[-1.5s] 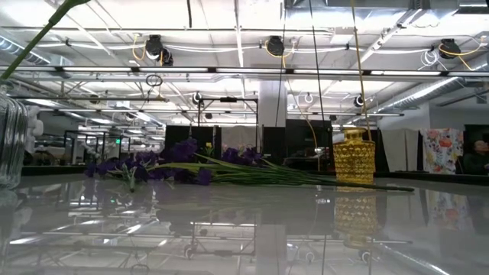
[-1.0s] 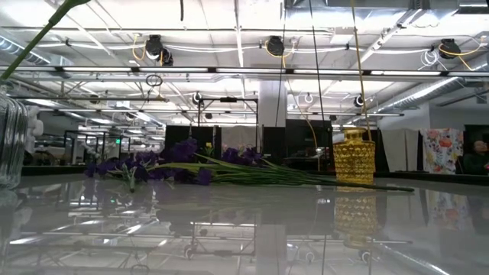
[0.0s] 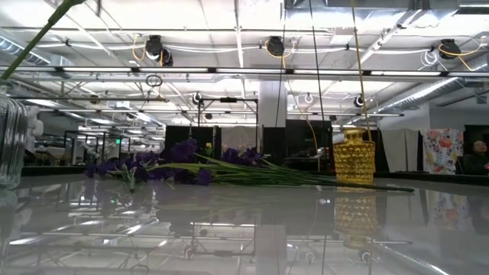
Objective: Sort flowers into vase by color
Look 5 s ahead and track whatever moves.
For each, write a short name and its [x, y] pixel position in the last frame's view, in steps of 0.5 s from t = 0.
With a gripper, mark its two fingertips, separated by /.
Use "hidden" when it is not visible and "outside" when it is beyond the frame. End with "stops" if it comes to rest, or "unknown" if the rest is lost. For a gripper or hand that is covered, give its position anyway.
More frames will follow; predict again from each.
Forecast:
thick green flower stem: [99, 8] [72, 11] [45, 15] [18, 18] [11, 24] [7, 26] [6, 23] [8, 24] [18, 30] [25, 30] [28, 27]
robot's left gripper: outside outside outside outside outside outside outside outside [31, 29]/outside outside outside

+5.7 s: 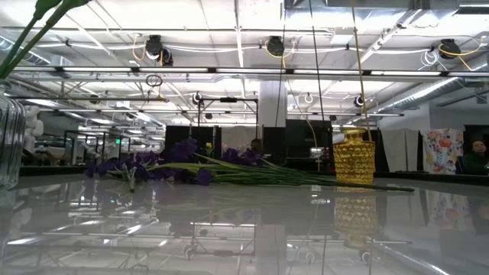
purple flower bunch: [125, 170] [125, 170] [125, 170] [125, 170] [125, 170] [124, 169] [123, 168] [137, 155] [160, 100] [171, 43] [176, 17]
robot's left gripper: outside [145, 29]/[153, 24] [133, 88]/[144, 87] [119, 138]/[134, 135] [121, 155]/[139, 149] [122, 170]/[141, 165] [123, 177]/[132, 175] [139, 160]/[140, 160] [167, 94]/[168, 94] [183, 10]/[184, 9] outside
robot's right gripper: outside [240, 62]/[246, 70] [227, 49]/[236, 58] [228, 50]/[237, 59] [227, 48]/[237, 60] [226, 47]/[238, 60] [227, 47]/[238, 60] [227, 48]/[238, 60] [226, 46]/[235, 58] outside/[205, 5] outside

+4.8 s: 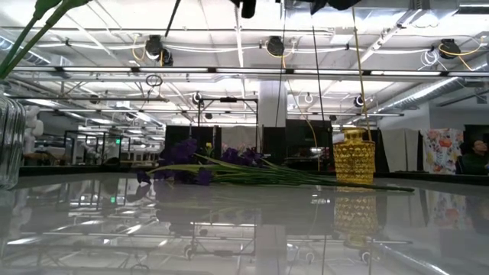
purple flower bunch: [174, 15] hidden [189, 15] [189, 15] [199, 16] [225, 15] [241, 10] [250, 5] [251, 5] hidden hidden

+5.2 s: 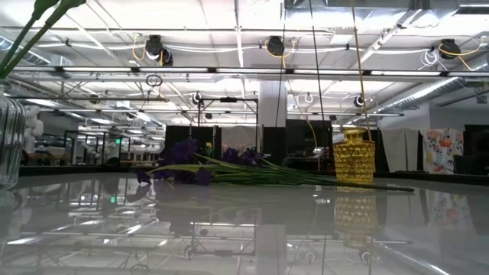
purple flower bunch: hidden hidden hidden hidden hidden hidden [328, 28] [330, 39] [331, 44] [333, 48] [332, 53]
robot's left gripper: outside outside outside outside outside outside outside [238, 4]/outside [247, 5]/outside [250, 4]/outside [252, 5]/outside
robot's right gripper: outside outside outside outside outside outside [308, 14]/[308, 14] [324, 43]/[324, 43] [326, 54]/[327, 54] [327, 64]/[327, 64] [329, 67]/[329, 67]

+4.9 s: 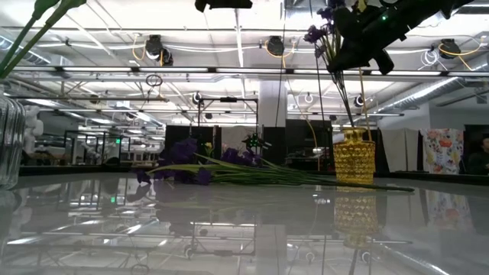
purple flower bunch: [333, 53] [326, 52] [319, 47] [316, 46] [318, 47] [321, 47] [322, 46] [324, 46] [326, 46] [327, 47] [336, 46]
robot's left gripper: [252, 5]/outside [252, 5]/outside [251, 7]/outside [251, 7]/outside [251, 7]/outside [251, 7]/outside [254, 13]/outside [277, 14]/outside [281, 4]/outside outside outside
robot's right gripper: [329, 68]/[330, 68] [325, 68]/[325, 68] [311, 60]/[311, 60] [313, 62]/[313, 62] [315, 62]/[314, 62] [326, 72]/[323, 73] [350, 62]/[344, 68] [361, 51]/[355, 60] [354, 18]/[347, 33] [338, 26]/[333, 36] [343, 33]/[343, 33]

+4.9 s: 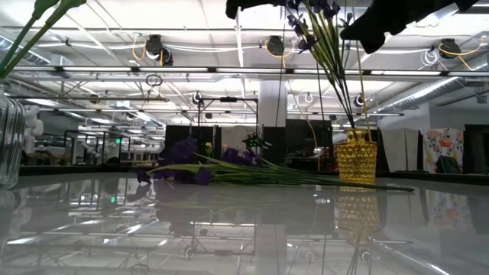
purple flower bunch: [327, 47] [371, 43] [384, 42] [379, 44] [373, 45] [360, 46] [354, 46] stops
robot's right gripper: [340, 35]/[340, 36] [367, 24]/[367, 24] [362, 19]/[362, 19] [359, 26]/[359, 26] [357, 34]/[357, 34] [356, 50]/[356, 50] [363, 40]/[363, 47] [389, 9]/[382, 19] [387, 24]/[376, 31] [372, 35]/[371, 35] [378, 32]/[377, 33]

